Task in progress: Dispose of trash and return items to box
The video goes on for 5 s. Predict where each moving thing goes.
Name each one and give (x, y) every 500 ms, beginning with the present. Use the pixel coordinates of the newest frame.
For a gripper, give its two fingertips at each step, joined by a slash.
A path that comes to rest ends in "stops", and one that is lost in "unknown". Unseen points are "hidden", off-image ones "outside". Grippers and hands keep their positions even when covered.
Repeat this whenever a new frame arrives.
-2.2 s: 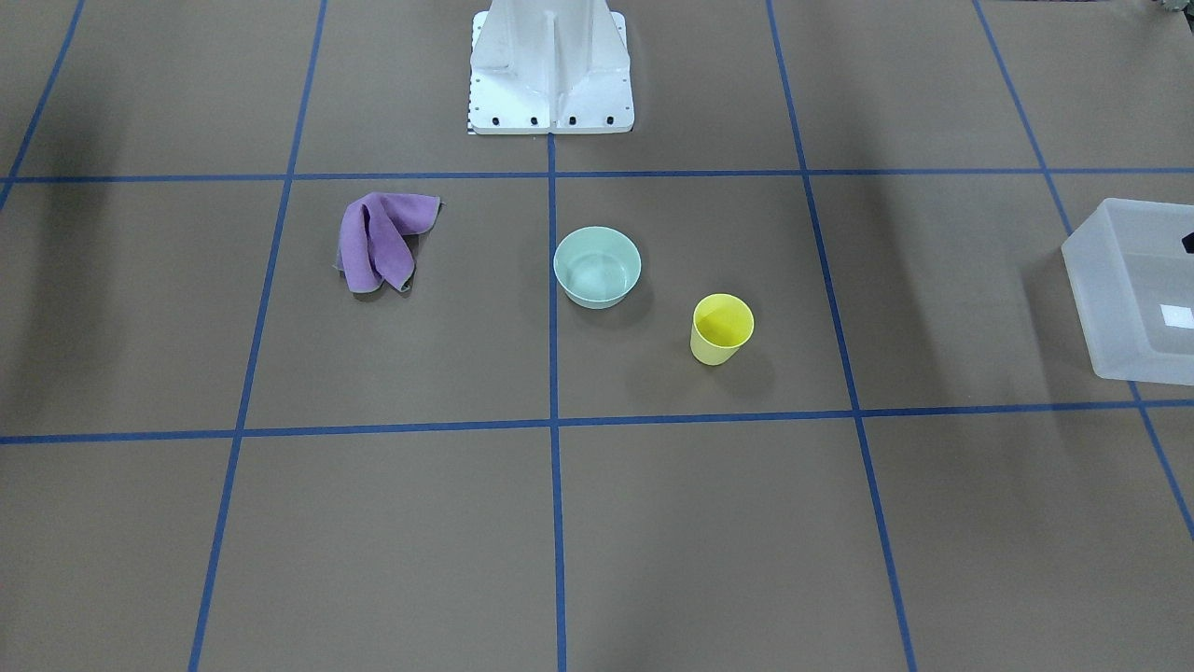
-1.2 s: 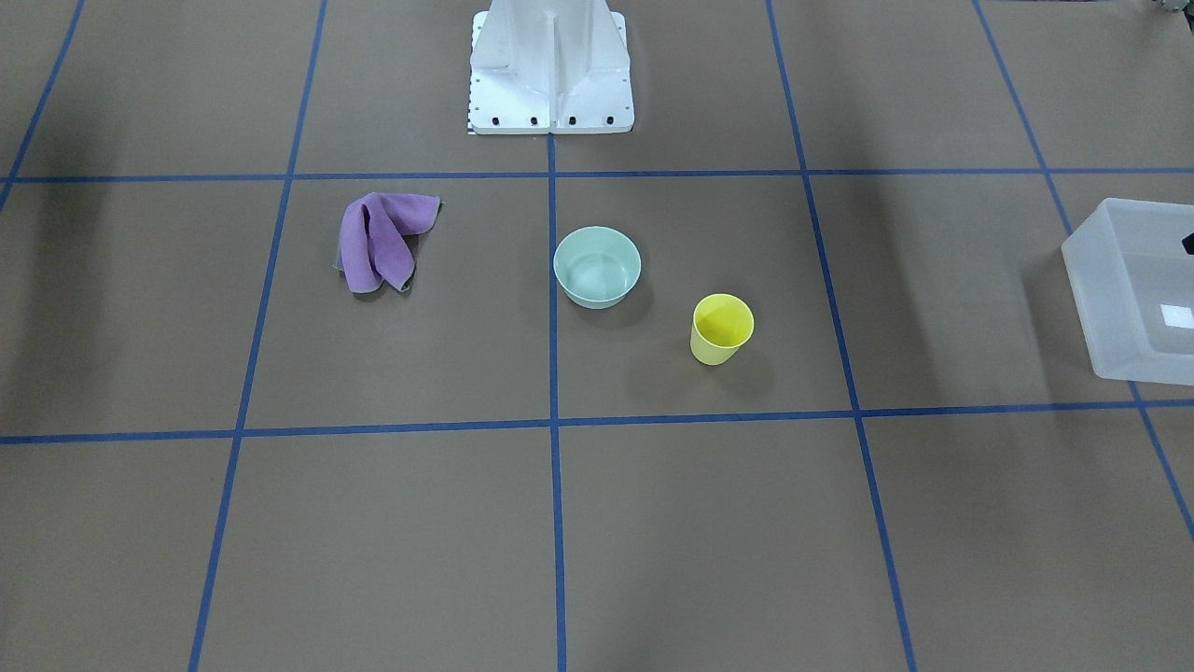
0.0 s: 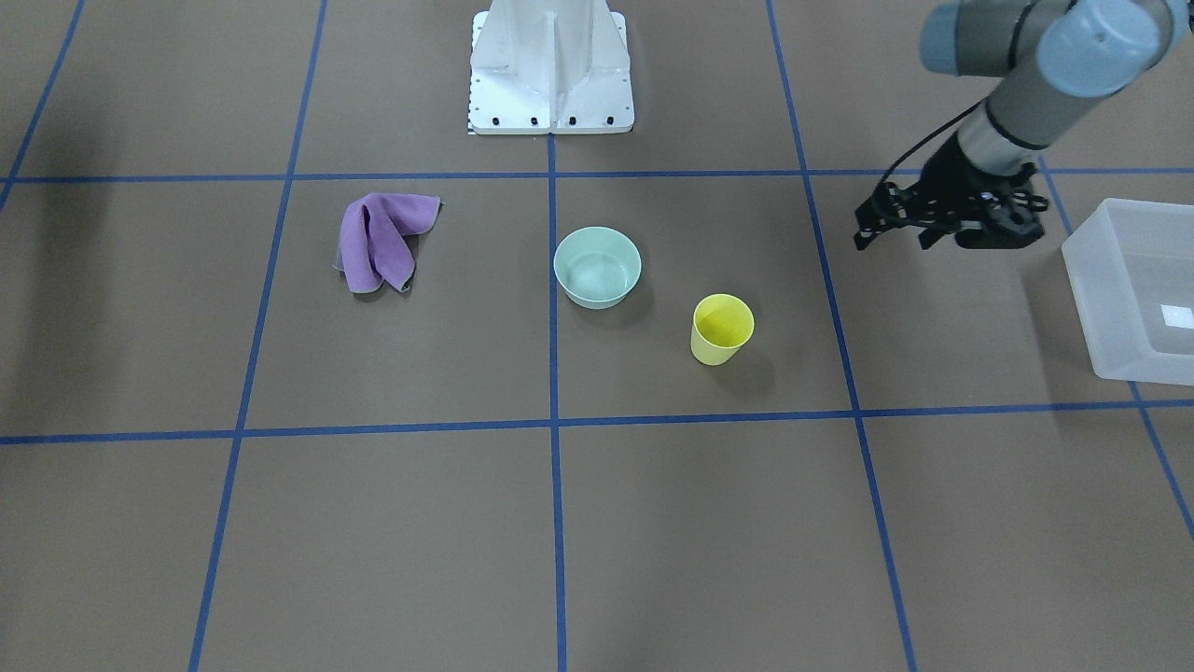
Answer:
yellow cup: (720, 329) (720, 329) (720, 329) (720, 329) (720, 329) (751, 328) (822, 324) (965, 310) (1109, 295) (1188, 290) (1183, 296)
robot's left gripper: (920, 246)/(860, 245) (806, 247)/(744, 251) (794, 278)/(732, 285) (793, 307)/(731, 316) (772, 328)/(727, 337) (746, 336)/(744, 336) (884, 317)/(882, 317) (1141, 305)/(1139, 304) outside outside outside

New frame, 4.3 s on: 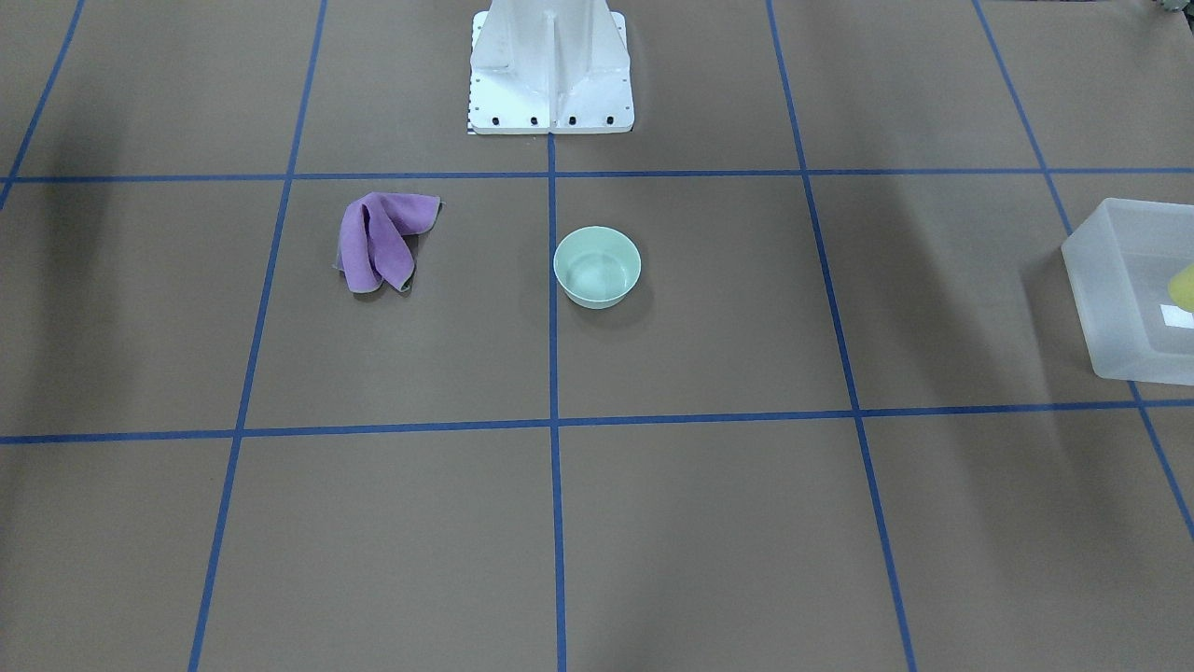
yellow cup: (1190, 287) (1185, 294) (1180, 300) (1176, 306) (1173, 311) stops
robot's left gripper: outside outside outside outside outside outside/(1184, 313) outside (1100, 255)/(1034, 254) (829, 240)/(764, 242) (713, 260)/(653, 260) (679, 264)/(621, 263)

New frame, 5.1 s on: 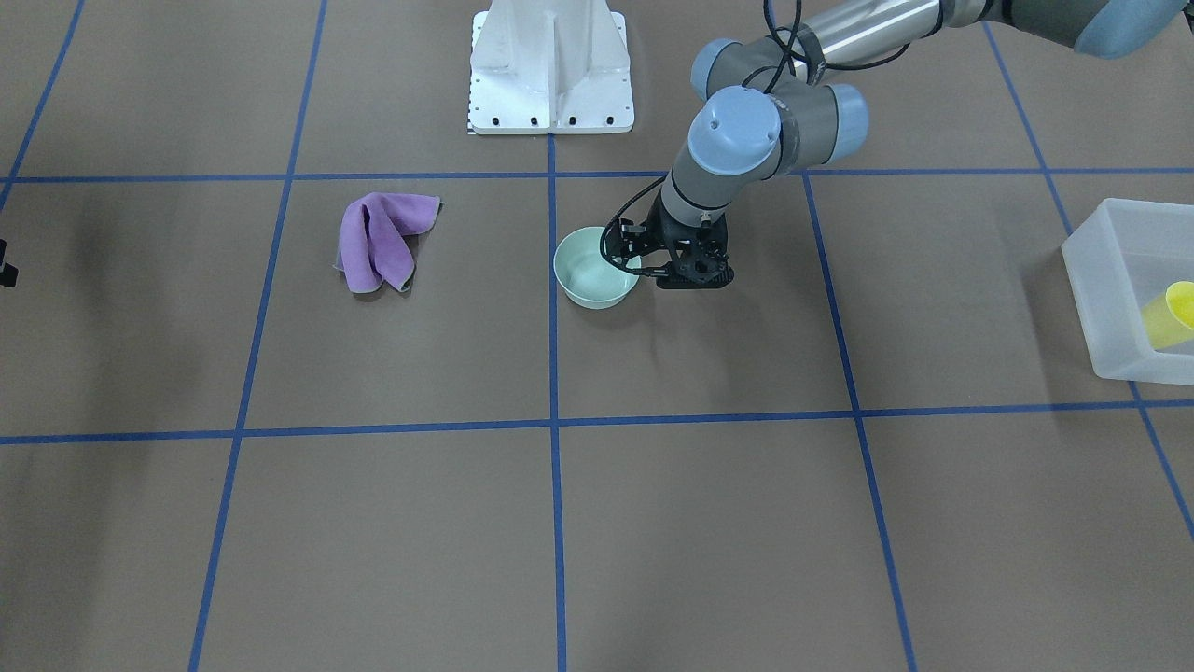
mint green bowl: (597, 267) (666, 263) (736, 258) (805, 254) hidden hidden hidden hidden hidden hidden hidden
robot's left gripper: (674, 265)/(619, 264) (637, 267)/(618, 267) (653, 267)/(652, 267) (896, 251)/(894, 251) outside outside outside outside outside outside outside
robot's right gripper: outside outside outside outside outside (0, 261)/outside (3, 260)/outside (3, 259)/outside (4, 260)/outside (55, 248)/outside (235, 231)/(159, 225)

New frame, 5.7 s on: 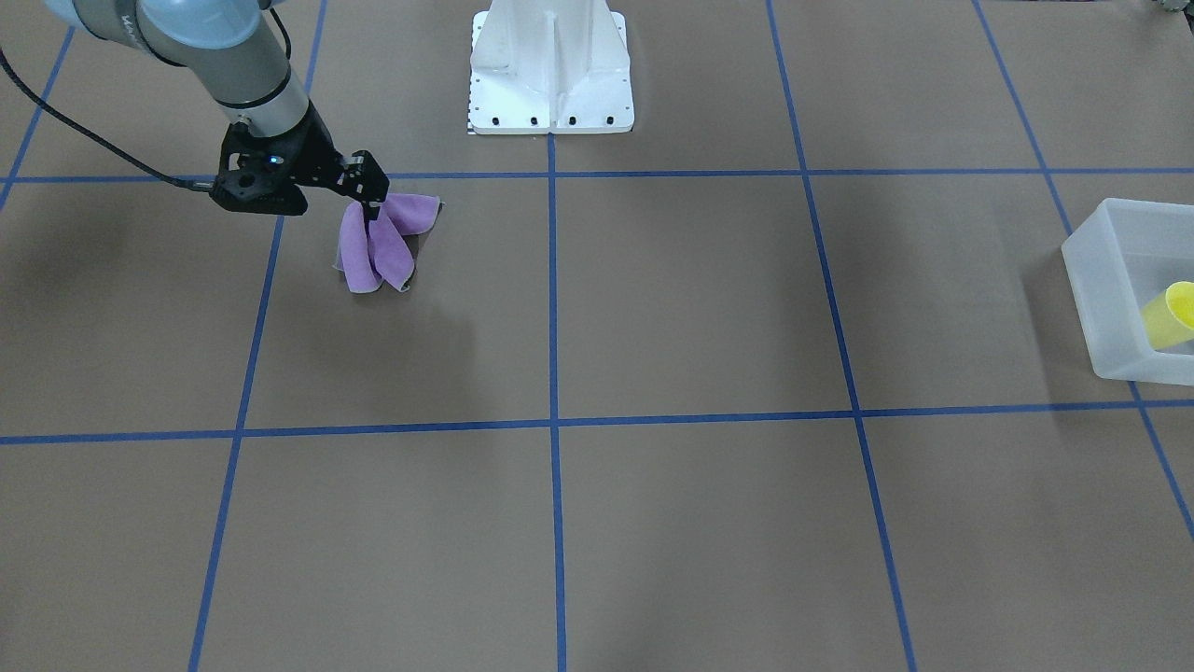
robot's right gripper: (384, 207)/(316, 201) (398, 216)/(335, 210) (384, 222)/(345, 217) (350, 207)/(348, 207) (148, 193)/(146, 193) outside outside outside outside outside outside

